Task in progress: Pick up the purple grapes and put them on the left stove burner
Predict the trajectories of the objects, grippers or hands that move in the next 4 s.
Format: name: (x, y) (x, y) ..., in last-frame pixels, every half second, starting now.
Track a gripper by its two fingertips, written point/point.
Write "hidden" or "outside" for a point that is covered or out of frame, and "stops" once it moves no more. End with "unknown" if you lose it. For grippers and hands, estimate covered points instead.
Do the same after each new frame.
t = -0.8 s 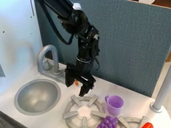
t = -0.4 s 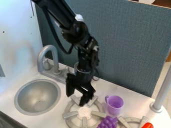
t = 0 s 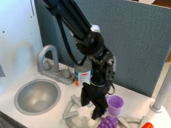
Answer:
purple toy grapes: (107, 125) (107, 125) (107, 125) (107, 126) (105, 126) (88, 111) (84, 108) (84, 109) (84, 110)
black robot gripper: (83, 106)/(94, 119) (95, 114)/(104, 127) (96, 119)/(107, 127) (98, 124)/(109, 127) (97, 127)/(106, 127) (78, 111)/(87, 119) (74, 107)/(82, 117) (71, 109)/(81, 119) (68, 98)/(81, 108)

